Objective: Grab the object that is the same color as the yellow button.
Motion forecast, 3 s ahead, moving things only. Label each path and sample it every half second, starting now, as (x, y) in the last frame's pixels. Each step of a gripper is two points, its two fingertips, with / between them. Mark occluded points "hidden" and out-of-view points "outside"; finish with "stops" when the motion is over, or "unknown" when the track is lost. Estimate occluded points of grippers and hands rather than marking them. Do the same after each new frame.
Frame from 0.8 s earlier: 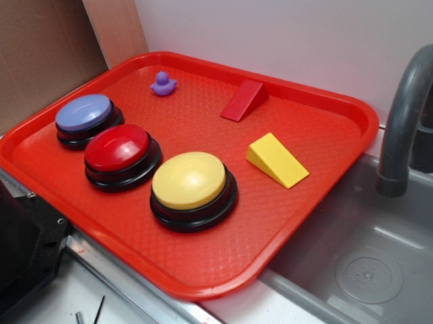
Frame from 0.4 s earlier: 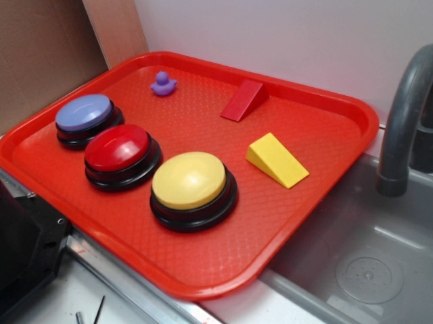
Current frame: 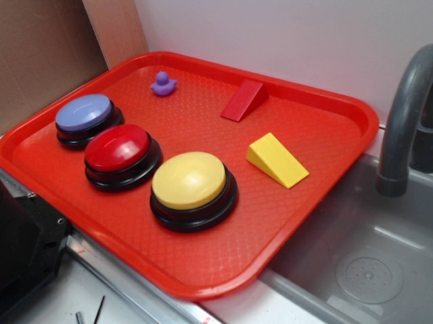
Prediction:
robot's right gripper: outside (72, 25)/(143, 8) (167, 76)/(226, 52) (222, 126)/(273, 107) (242, 157)/(292, 140) (260, 163)/(297, 147) (254, 156)/(292, 144)

